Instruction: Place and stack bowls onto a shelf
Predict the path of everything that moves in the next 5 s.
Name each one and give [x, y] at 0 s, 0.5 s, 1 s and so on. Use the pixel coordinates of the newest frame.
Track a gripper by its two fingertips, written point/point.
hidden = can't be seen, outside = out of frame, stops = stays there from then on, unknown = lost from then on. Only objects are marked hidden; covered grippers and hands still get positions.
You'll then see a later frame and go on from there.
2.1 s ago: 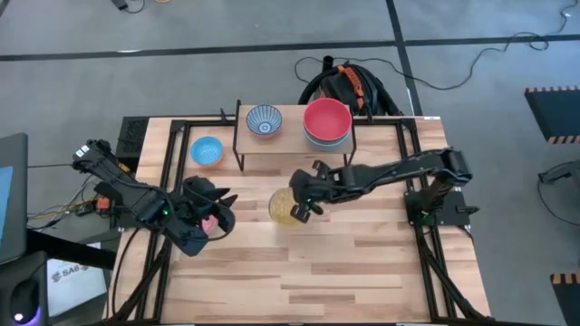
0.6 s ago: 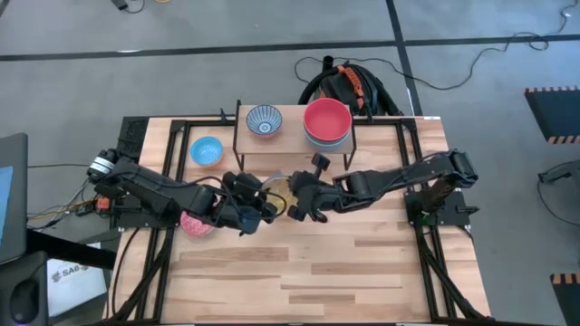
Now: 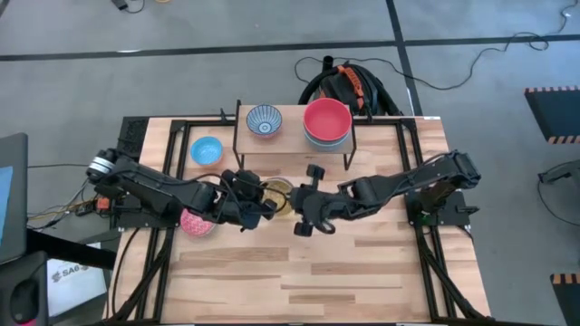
yellow patterned bowl: [277, 197] [265, 154] [252, 111] [258, 115] [262, 116] stops
robot's left gripper: [268, 181]/[268, 182] [250, 141]/[250, 141] [237, 106]/[237, 106] [244, 106]/[245, 106] [251, 108]/[254, 109] [248, 99]/[256, 100] [249, 93]/[258, 96] [252, 93]/[260, 97] [255, 93]/[263, 96] [248, 93]/[257, 97] [251, 131]/[261, 136]
robot's right gripper: [286, 196]/[287, 193] [295, 172]/[297, 163] [294, 165]/[297, 158] [296, 144]/[300, 138] [297, 140]/[301, 134] [301, 140]/[305, 135] [296, 141]/[300, 136] [293, 145]/[296, 139] [293, 146]/[296, 141] [293, 146]/[295, 141] [294, 170]/[294, 164]

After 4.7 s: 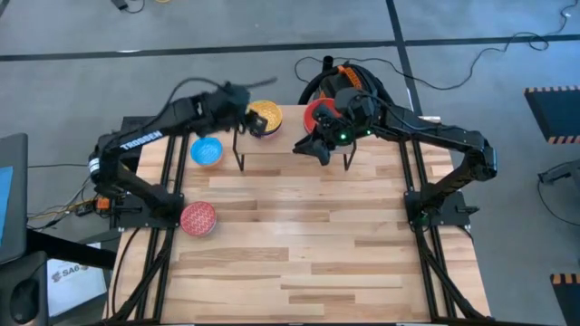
robot's left gripper: [248, 107]/[257, 112] [243, 147]/[253, 152] [237, 178]/[245, 186] [230, 212]/[237, 221] [228, 233]/[233, 242] [208, 215]/[214, 223] [194, 203]/[202, 209] [195, 202]/[203, 207] [193, 206]/[201, 210] [196, 213]/[201, 215] [205, 223]/[208, 224]
robot's right gripper: [293, 152]/[295, 147] [294, 181]/[294, 174] [290, 184]/[293, 177] [293, 205]/[298, 200] [286, 216]/[292, 212] [244, 221]/[249, 217] [215, 223]/[221, 218] [210, 223]/[218, 218] [204, 209]/[212, 205] [210, 208]/[219, 204] [213, 210]/[222, 207]

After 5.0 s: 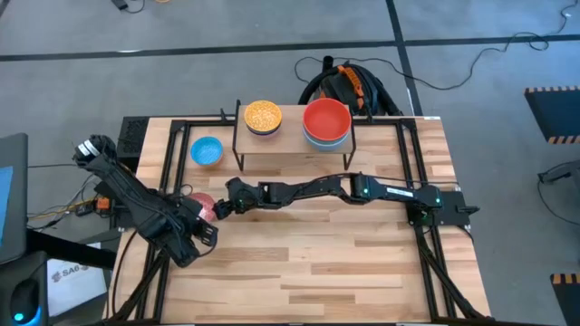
red patterned bowl: [198, 210] [205, 211] [201, 210] [198, 210] [201, 212] [203, 213] [211, 213] [218, 213] [221, 213] [225, 205] [231, 192]
robot's left gripper: [205, 223]/[208, 224] [199, 215]/[202, 216] [194, 212]/[197, 213] [191, 207]/[193, 208] [187, 210]/[190, 211] [186, 211]/[189, 212] [186, 210]/[189, 211] [197, 203]/[203, 205] [205, 205]/[212, 208] [210, 211]/[210, 211] [217, 200]/[217, 200]
robot's right gripper: [213, 210]/[222, 207] [218, 217]/[225, 214] [229, 211]/[236, 207] [213, 203]/[220, 198] [211, 207]/[218, 202] [213, 207]/[220, 204] [221, 207]/[222, 207] [230, 198]/[230, 197] [229, 195]/[230, 194] [229, 205]/[230, 203] [246, 187]/[251, 177]

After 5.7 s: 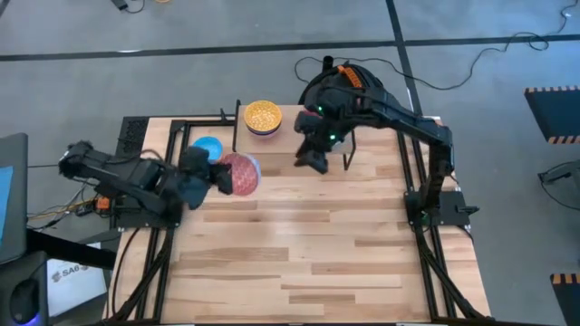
red patterned bowl: [239, 174] [250, 147] [260, 120] [260, 113] stops
robot's left gripper: [231, 164]/[231, 164] [246, 138]/[246, 138] [251, 113]/[251, 113] [252, 102]/[252, 102] [252, 105]/[254, 106] [246, 87]/[256, 92] [244, 123]/[255, 130] [231, 172]/[237, 182] [221, 184]/[225, 197] [214, 183]/[219, 192] [201, 173]/[209, 178]
robot's right gripper: [295, 165]/[297, 156] [316, 151]/[315, 142] [326, 138]/[327, 129] [327, 127]/[331, 119] [325, 121]/[330, 113] [314, 113]/[318, 105] [294, 146]/[294, 136] [270, 191]/[270, 178] [268, 210]/[272, 199] [251, 218]/[252, 207] [241, 205]/[240, 194]

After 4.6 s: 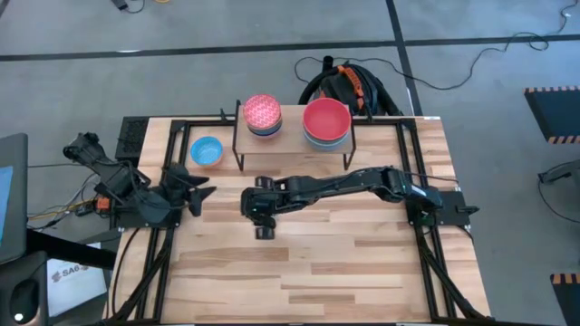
robot's left gripper: [212, 180]/[218, 188] [196, 172]/[206, 176] [195, 168]/[205, 175] [201, 164]/[209, 172] [205, 166]/[213, 175] [206, 164]/[213, 173] [206, 163]/[212, 172] [208, 169]/[213, 178] [208, 170]/[213, 179] [206, 164]/[211, 174] [206, 161]/[208, 166]
robot's right gripper: [252, 218]/[252, 207] [237, 202]/[237, 191] [247, 195]/[245, 185] [251, 193]/[250, 182] [260, 194]/[258, 183] [260, 193]/[258, 182] [260, 190]/[259, 180] [258, 193]/[257, 182] [254, 193]/[254, 183] [252, 198]/[253, 188] [258, 200]/[258, 189]

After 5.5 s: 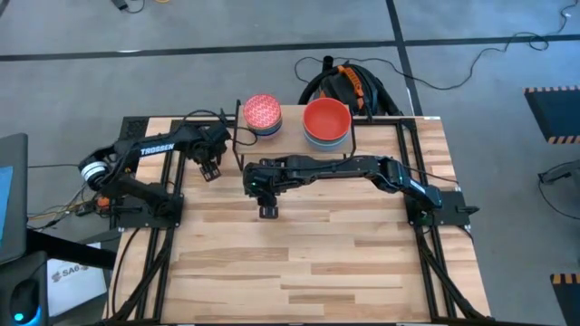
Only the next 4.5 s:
light blue bowl: hidden [193, 160] hidden hidden [218, 206] [238, 231] [261, 228] [270, 227] [268, 232] [268, 232]
robot's left gripper: [203, 155]/[208, 166] [205, 168]/[205, 168] [201, 174]/[201, 174] [209, 192]/[209, 192] [226, 231]/[226, 231] [238, 251]/[238, 251] [260, 248]/[260, 248] [267, 247]/[267, 247] [265, 249]/[264, 252] [265, 249]/[265, 253]
robot's right gripper: [259, 200]/[259, 189] [259, 199]/[259, 188] [261, 207]/[261, 196] [268, 210]/[271, 199] [280, 193]/[287, 184] [298, 188]/[303, 178] [308, 221]/[311, 212] [290, 222]/[293, 213] [285, 225]/[287, 216] [283, 230]/[285, 220]

